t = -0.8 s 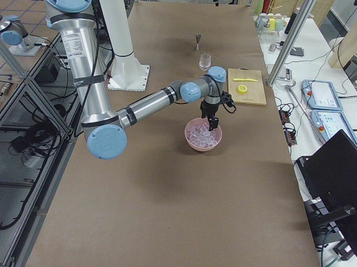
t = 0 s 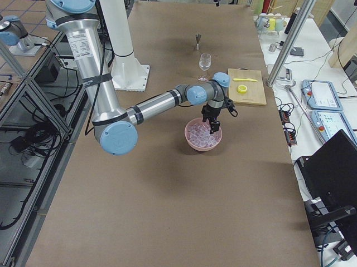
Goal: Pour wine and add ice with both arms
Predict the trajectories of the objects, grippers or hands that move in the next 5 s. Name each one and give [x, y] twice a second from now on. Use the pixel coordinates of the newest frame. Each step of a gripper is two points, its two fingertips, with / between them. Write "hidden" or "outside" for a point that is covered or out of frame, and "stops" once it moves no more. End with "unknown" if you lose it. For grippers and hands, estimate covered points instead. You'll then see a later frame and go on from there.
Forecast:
clear ice cube: [208, 132] [208, 132] [208, 132] [211, 126] [214, 111] [216, 85] [212, 68] [205, 57] [205, 59] [205, 62] [205, 64]
robot's right gripper: [204, 123]/[211, 134] [204, 126]/[211, 136] [205, 130]/[209, 137] [210, 130]/[212, 133] [217, 110]/[219, 113] [220, 81]/[221, 85] [214, 63]/[215, 66] [207, 51]/[208, 54] [205, 51]/[206, 54] [205, 51]/[207, 54] [206, 47]/[209, 57]

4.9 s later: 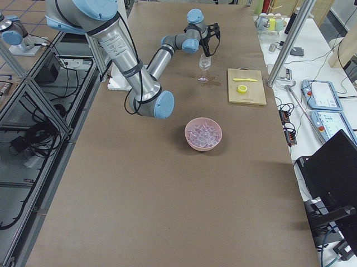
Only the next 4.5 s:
robot's left gripper: outside/[216, 5] outside/[216, 4] outside outside outside outside/[207, 0] outside stops
robot's right gripper: [206, 48]/[209, 57] [208, 42]/[211, 54] [223, 50]/[224, 65] [233, 77]/[233, 93] [230, 117]/[234, 132] [219, 149]/[221, 167] [208, 161]/[208, 180] [202, 168]/[202, 187] [199, 171]/[199, 191] [200, 171]/[199, 191]

